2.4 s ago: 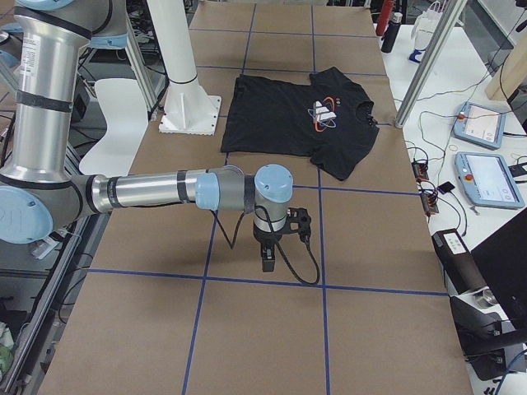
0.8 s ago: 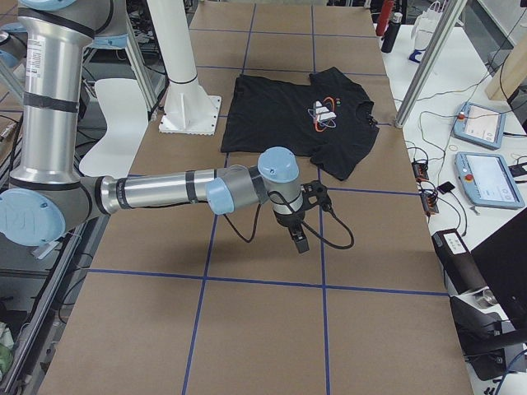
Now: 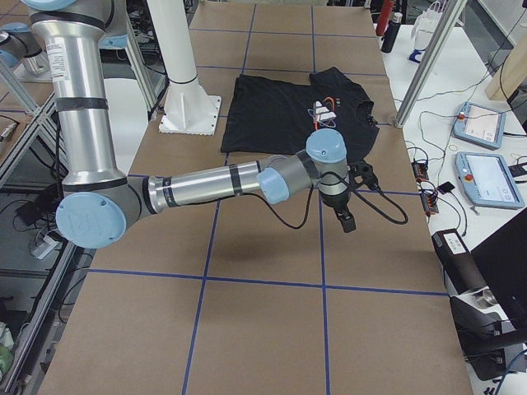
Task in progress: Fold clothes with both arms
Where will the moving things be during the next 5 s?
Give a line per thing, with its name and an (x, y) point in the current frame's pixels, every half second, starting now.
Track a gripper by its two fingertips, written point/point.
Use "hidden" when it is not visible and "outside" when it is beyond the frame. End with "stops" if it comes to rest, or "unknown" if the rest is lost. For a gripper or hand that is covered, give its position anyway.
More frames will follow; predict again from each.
robot's right gripper: (334, 205)/(347, 228) (348, 170)/(357, 190) (351, 164)/(356, 183) (346, 170)/(350, 187) (343, 169)/(347, 184) (342, 171)/(345, 183) (343, 175)/(345, 181) (344, 177)/(344, 178) (348, 162)/(348, 162) (350, 134)/(350, 134) (344, 124)/(344, 124)

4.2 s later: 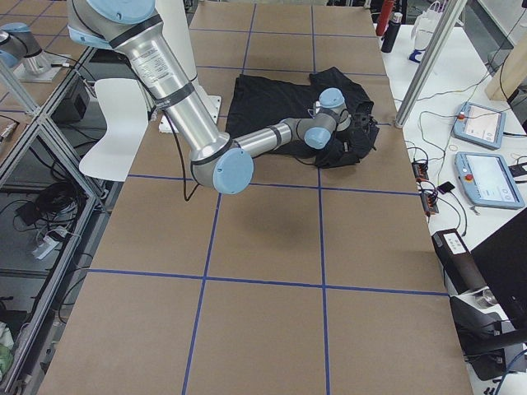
robot's left gripper: outside outside outside outside outside (336, 2)/(328, 10) (337, 31)/(334, 38) (340, 53)/(339, 60) (340, 59)/(340, 66) (339, 63)/(339, 68) (338, 64)/(338, 69)
robot's right gripper: (351, 150)/(351, 151) (347, 127)/(347, 128) (344, 122)/(344, 122) (347, 121)/(347, 121) (348, 115)/(346, 122) (348, 105)/(346, 118) (346, 130)/(350, 145) (338, 158)/(345, 176) (335, 168)/(343, 188) stops

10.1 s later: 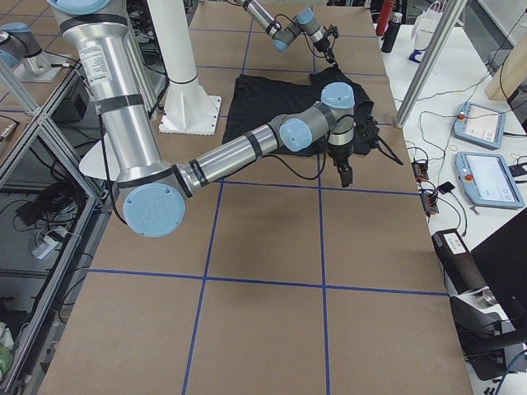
robot's left gripper: (336, 68)/(336, 68) (338, 71)/(338, 71) (332, 88)/(332, 88) (331, 97)/(331, 98) (327, 83)/(327, 90) (307, 62)/(304, 68) (284, 62)/(279, 68) (261, 64)/(255, 70) (247, 69)/(242, 76) (244, 73)/(240, 80) (242, 76)/(239, 80)
robot's right gripper: (337, 166)/(345, 186) (337, 166)/(345, 186) (337, 166)/(345, 186) (337, 166)/(345, 186) (337, 157)/(343, 177) (315, 137)/(318, 157) (274, 124)/(274, 142) (244, 124)/(241, 141) (238, 125)/(235, 141) stops

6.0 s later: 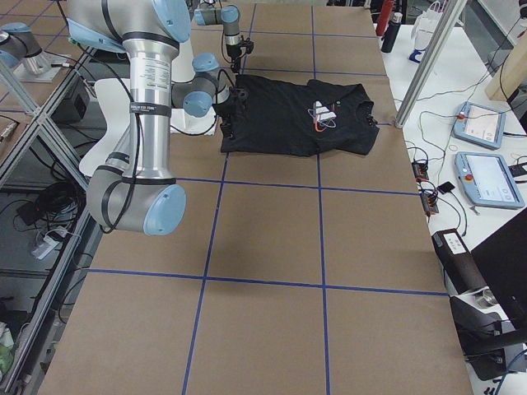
black printed T-shirt: (299, 118) (299, 118) (299, 118) (299, 118) (299, 118) (299, 118) (299, 117) (299, 117) (294, 115) (283, 111) (273, 107)
robot's left gripper: (238, 79)/(238, 79) (238, 79)/(238, 79) (238, 79)/(238, 79) (237, 78)/(237, 78) (237, 78)/(237, 78) (237, 78)/(237, 78) (237, 78)/(237, 78) (237, 78)/(237, 78) (237, 77)/(237, 77) (229, 62)/(229, 62) (215, 42)/(215, 42)
robot's right gripper: (236, 123)/(233, 139) (233, 127)/(229, 143) (228, 138)/(225, 151) (225, 143)/(223, 154) (224, 144)/(222, 154) (225, 145)/(223, 154) (226, 146)/(225, 154) (227, 147)/(226, 152) (230, 143)/(230, 143) (229, 123)/(229, 124) (207, 106)/(207, 106)

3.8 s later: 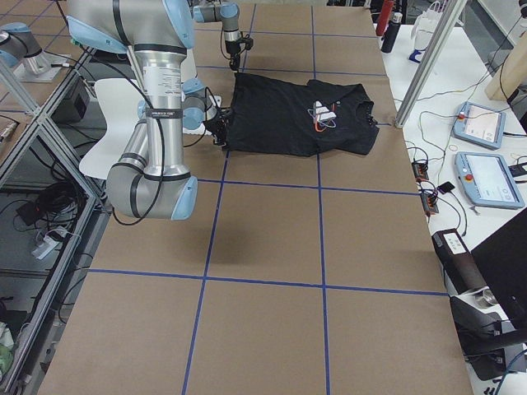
black printed T-shirt: (299, 117) (288, 113) (277, 109) (276, 108) (284, 111) (292, 114) (297, 116) (300, 116) (302, 117) stops
robot's left gripper: (237, 78)/(237, 78) (233, 71)/(233, 71) (220, 48)/(220, 48) (223, 45)/(222, 45) (264, 55)/(264, 55) (288, 48)/(288, 48) (305, 58)/(305, 58) (317, 64)/(317, 64) (324, 65)/(324, 65) (330, 70)/(330, 71) (331, 74)/(331, 74)
robot's right gripper: (228, 147)/(228, 148) (234, 133)/(233, 134) (213, 111)/(213, 112) (215, 105)/(214, 105) (250, 104)/(249, 105) (279, 104)/(279, 105) (307, 112)/(307, 113) (325, 118)/(324, 119) (333, 124)/(333, 125) (335, 133)/(335, 133) (338, 142)/(338, 142)

